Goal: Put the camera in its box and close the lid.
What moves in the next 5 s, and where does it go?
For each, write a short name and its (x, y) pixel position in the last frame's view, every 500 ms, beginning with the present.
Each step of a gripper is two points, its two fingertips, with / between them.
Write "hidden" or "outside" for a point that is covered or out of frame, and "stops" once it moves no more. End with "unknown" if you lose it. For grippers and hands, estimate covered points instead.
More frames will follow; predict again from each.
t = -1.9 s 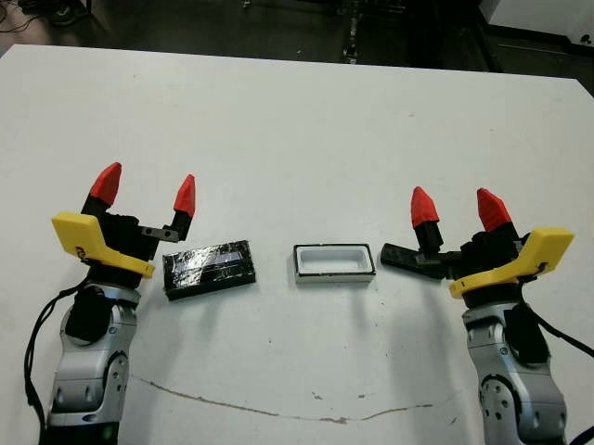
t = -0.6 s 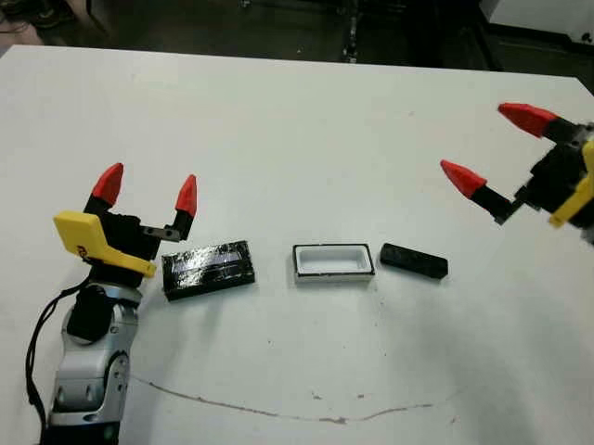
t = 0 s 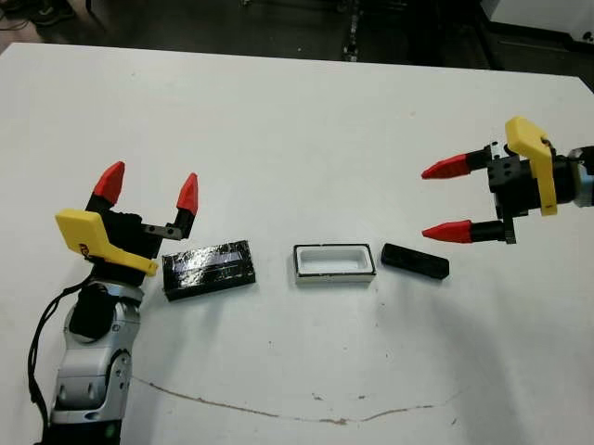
small black camera: (414, 261) (414, 261) (414, 261) (414, 261) (414, 261) (414, 260) (414, 259) (412, 251) (403, 212) (375, 200) (340, 221)
right gripper: (422, 233)/(421, 176) (415, 250)/(410, 194) (407, 266)/(400, 209) (404, 278)/(398, 222) (405, 281)/(401, 226) (406, 279)/(403, 231) (404, 272)/(403, 239) (401, 259)/(401, 238) (390, 219)/(394, 198) (363, 207)/(367, 185) (330, 230)/(332, 207)

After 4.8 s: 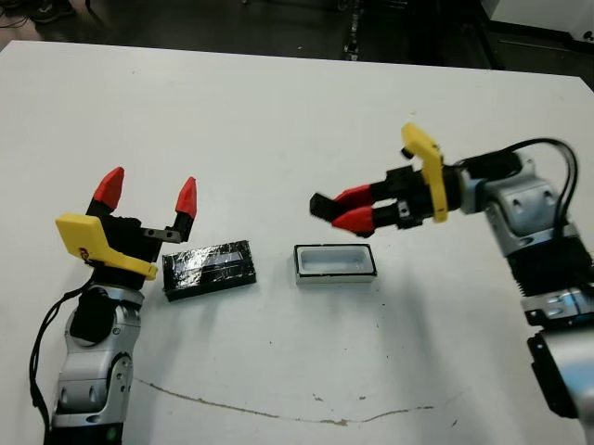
small black camera: (342, 215) (338, 231) (335, 247) (337, 252) (337, 255) (336, 257) stops
left gripper: (122, 168)/(192, 177) (122, 168)/(193, 178) (122, 169)/(194, 178) (122, 169)/(193, 178) (122, 169)/(193, 178) (122, 170)/(193, 179) (123, 171)/(193, 180) (123, 171)/(194, 180) (120, 165)/(192, 178) (112, 150)/(188, 173) (123, 142)/(192, 184)
right gripper: (331, 223)/(333, 200) (328, 240)/(329, 217) (325, 256)/(325, 234) (327, 262)/(326, 240) (327, 265)/(326, 243) (327, 268)/(325, 245) (329, 275)/(324, 246) (337, 281)/(329, 238) (361, 264)/(363, 220) (398, 222)/(419, 198) (435, 202)/(458, 194)

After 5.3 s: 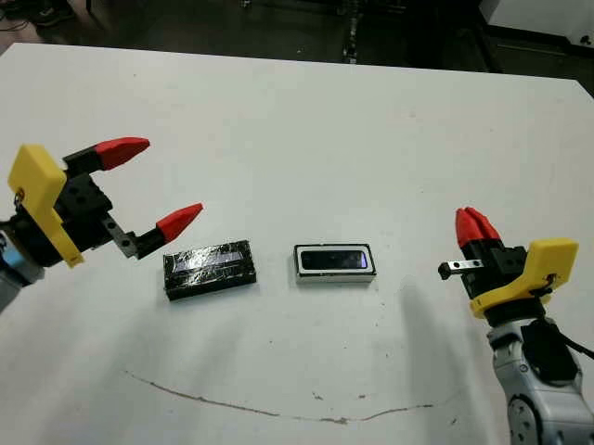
glossy black box lid: (209, 270) (209, 270) (209, 270) (209, 270) (209, 270) (209, 270) (209, 270) (210, 271) (213, 274) (225, 237) (252, 216)
left gripper: (148, 142)/(202, 205) (192, 180)/(220, 235) (204, 193)/(223, 252) (216, 207)/(227, 268) (228, 221)/(230, 284) (222, 234)/(223, 294) (219, 236)/(219, 297) (219, 246)/(227, 293) (225, 250)/(230, 295) (228, 213)/(245, 250) (257, 190)/(274, 229)

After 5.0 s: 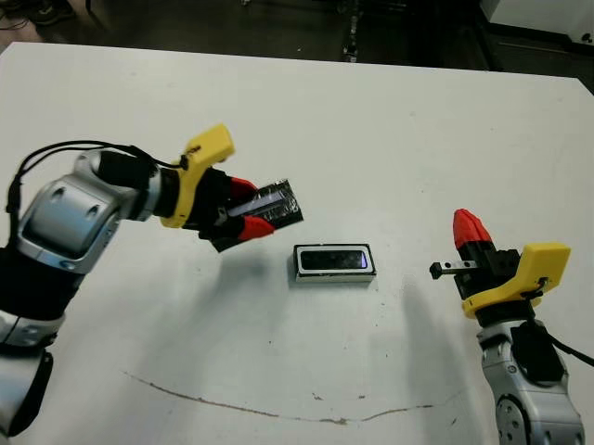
glossy black box lid: (252, 216) (274, 235) (295, 255) (298, 256) (305, 258) (318, 260) (333, 260) (342, 260) stops
left gripper: (257, 190)/(274, 229) (278, 211)/(294, 249) (299, 232)/(315, 269) (305, 233)/(316, 274) (312, 235)/(322, 276) (325, 237)/(335, 277) (341, 238)/(351, 278) (350, 239)/(361, 278) (350, 241)/(362, 280) (349, 239)/(360, 283) (345, 230)/(355, 285)

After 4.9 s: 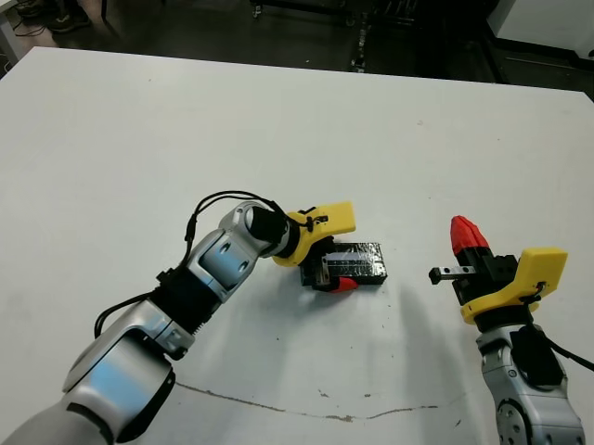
glossy black box lid: (343, 264) (330, 262) stops
left gripper: (348, 230)/(357, 286) (331, 229)/(344, 284) (259, 233)/(270, 290) (231, 180)/(256, 233) (287, 146)/(319, 177) (334, 196)/(344, 207) (346, 234)/(348, 238) (348, 241)/(350, 245) (315, 190)/(318, 194) (248, 142)/(252, 146) (177, 145)/(184, 148)
right gripper: (454, 218)/(459, 216) (453, 219)/(459, 217) (451, 219)/(457, 217) (450, 218)/(455, 216) (447, 217)/(453, 215) (448, 218)/(454, 216) (448, 218)/(454, 216) (448, 219)/(454, 217) (448, 219)/(453, 217) (457, 205)/(463, 204) (469, 180)/(475, 178)

